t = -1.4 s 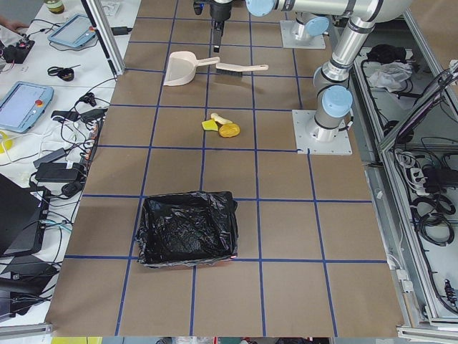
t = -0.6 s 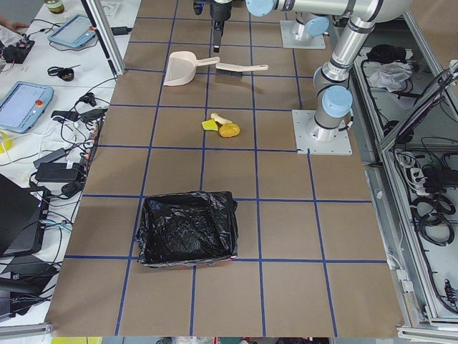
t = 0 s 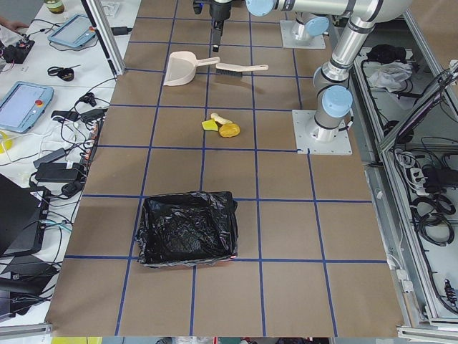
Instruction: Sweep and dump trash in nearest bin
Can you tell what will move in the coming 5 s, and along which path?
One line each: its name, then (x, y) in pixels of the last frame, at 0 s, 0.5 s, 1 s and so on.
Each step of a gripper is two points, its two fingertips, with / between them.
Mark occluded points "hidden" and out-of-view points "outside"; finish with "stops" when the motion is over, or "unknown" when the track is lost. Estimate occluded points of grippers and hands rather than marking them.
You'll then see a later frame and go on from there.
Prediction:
beige dustpan: (185, 67) (185, 67) (185, 67) (185, 67) (185, 67) (185, 67) (185, 67) (185, 67) (186, 66) (180, 65) (166, 61)
robot's left gripper: (216, 52)/(218, 38) (213, 53)/(215, 39) (211, 57)/(214, 43) (207, 66)/(207, 52) (195, 64)/(196, 50) (197, 59)/(199, 46) (202, 60)/(203, 48) (207, 63)/(209, 52) (209, 67)/(211, 56) (212, 65)/(212, 61) (201, 60)/(203, 56)
robot's right gripper: outside outside outside (241, 12)/(240, 1) (244, 16)/(243, 5) (246, 20)/(246, 8) (250, 42)/(251, 30) (255, 67)/(257, 56) (257, 73)/(259, 62) (257, 72)/(258, 65) (257, 71)/(258, 68)

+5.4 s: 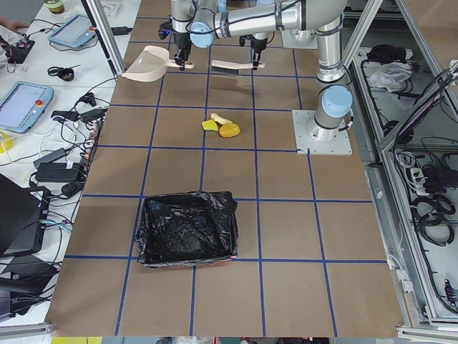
beige dustpan: (152, 64) (150, 88) (172, 115) (193, 139) (206, 152) (206, 155) stops
beige hand brush with black bristles: (235, 67) (234, 65) (232, 65) (230, 67) (227, 69) (227, 73) (227, 80) (227, 91) (228, 101) (230, 107) (233, 113)
robot's left gripper: (185, 68)/(187, 64) (179, 96)/(183, 91) (189, 129)/(196, 125) (201, 161)/(210, 159) (203, 178)/(212, 178) (202, 179)/(210, 179) stops
robot's right gripper: (254, 70)/(255, 66) (252, 68)/(252, 65) (250, 66)/(251, 63) (248, 68)/(249, 65) (245, 73)/(246, 70) (243, 79)/(245, 76) (242, 90)/(245, 87) (239, 106)/(243, 103) (238, 112)/(242, 109) (243, 118)/(247, 115) (249, 122)/(253, 119)

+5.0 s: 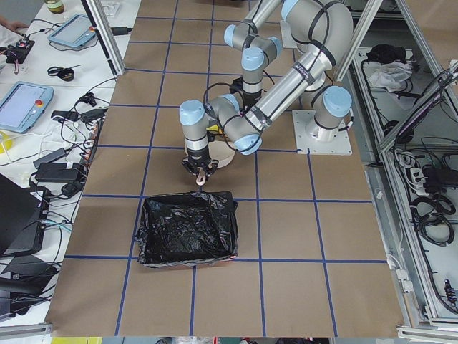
beige dustpan: (209, 156) (209, 156) (209, 156) (209, 156) (208, 156) (207, 153) (204, 149) (201, 146) (191, 146) (186, 161) (182, 184)
beige hand brush with black bristles: (233, 113) (234, 115) (232, 118) (226, 122) (220, 126) (213, 120) (207, 106) (202, 92) (214, 68) (227, 62) (240, 65)
yellow sponge piece: (211, 128) (212, 129) (213, 133) (210, 139) (208, 146) hidden hidden hidden (177, 137) (174, 154) (169, 180)
pale curved food piece: hidden hidden hidden hidden (215, 151) (213, 149) (210, 146) (206, 143) (192, 143) (186, 160) (183, 183)
orange oval food piece: hidden hidden hidden hidden (227, 149) (225, 147) (222, 144) (219, 140) (210, 139) (204, 148) (200, 161)
robot's left gripper: (200, 179)/(208, 179) (200, 179)/(207, 180) (199, 179)/(207, 180) (199, 179)/(207, 180) (199, 180)/(207, 180) (200, 180)/(207, 180) (198, 178)/(206, 179) (196, 171)/(203, 172) (193, 176)/(201, 175) (197, 189)/(205, 186) (209, 220)/(217, 215)
robot's right gripper: (249, 122)/(253, 119) (250, 125)/(253, 122) (252, 131)/(254, 127) (252, 135)/(252, 131) (244, 130)/(243, 127) (237, 123)/(237, 120) (235, 116)/(235, 113) (222, 91)/(223, 88) (235, 62)/(235, 58) (251, 60)/(251, 57) (258, 62)/(258, 59)

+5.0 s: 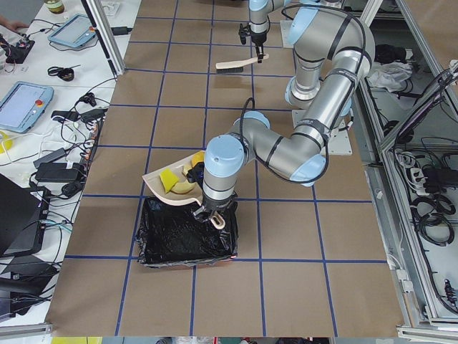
beige dustpan: (182, 183) (179, 206) (176, 228) (173, 242) (170, 247) (170, 248) (170, 247) (169, 245) (159, 213) (146, 173) (143, 136)
yellow sponge piece: (169, 179) (165, 202) (162, 225) (158, 238) (157, 239) (158, 238) hidden hidden hidden (189, 242) (189, 242)
pale curved food piece: (183, 183) (181, 204) (179, 226) (176, 238) (173, 240) (172, 240) hidden hidden hidden (182, 231) (182, 231)
orange oval food piece: (200, 161) (197, 182) (195, 203) (191, 221) (188, 229) hidden hidden (178, 211) stops
robot's left gripper: (209, 219)/(217, 214) (214, 255)/(223, 248) (210, 278)/(218, 271) (198, 278)/(207, 272) (197, 279)/(207, 274) (191, 274)/(202, 270) (191, 269)/(202, 266) (192, 265)/(203, 263) (180, 243)/(192, 242) (167, 189)/(178, 187) (166, 146)/(174, 143)
robot's right gripper: (258, 62)/(257, 59) (260, 63)/(260, 60) (260, 64)/(260, 61) (260, 64)/(259, 61) (260, 65)/(259, 62) (260, 67)/(259, 63) (259, 68)/(259, 65) (259, 69)/(258, 62) (255, 67)/(254, 60) (247, 57)/(246, 49) (241, 34)/(239, 23)

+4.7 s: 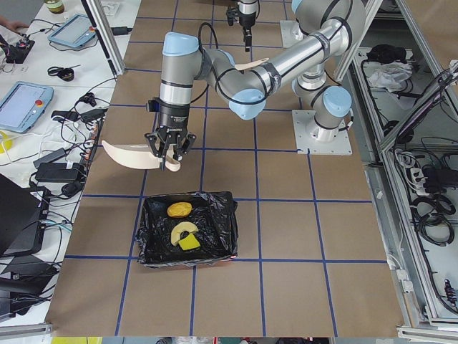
beige dustpan: (140, 156) (145, 121) (150, 86) (159, 67) (172, 64) (185, 60) (186, 62) (187, 64) stops
robot's left gripper: (164, 167)/(174, 166) (169, 129)/(176, 126) (179, 89)/(182, 85) (190, 70)/(192, 66) (203, 60)/(205, 56) (211, 60)/(211, 55) (213, 62)/(214, 58) (213, 64)/(214, 59) (214, 64)/(214, 60) (211, 61)/(213, 52) (199, 60)/(201, 47)
robot's right gripper: (245, 49)/(244, 40) (238, 21)/(237, 10) outside outside outside stops

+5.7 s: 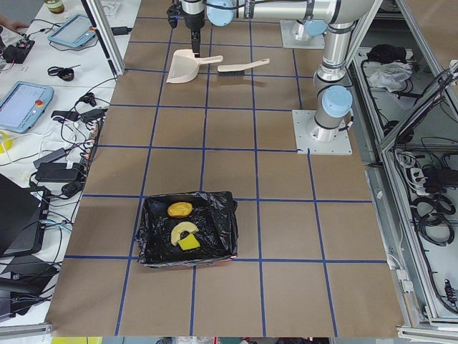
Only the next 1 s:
robot's left gripper: (201, 57)/(201, 42) (219, 58)/(218, 42) (224, 58)/(223, 43)

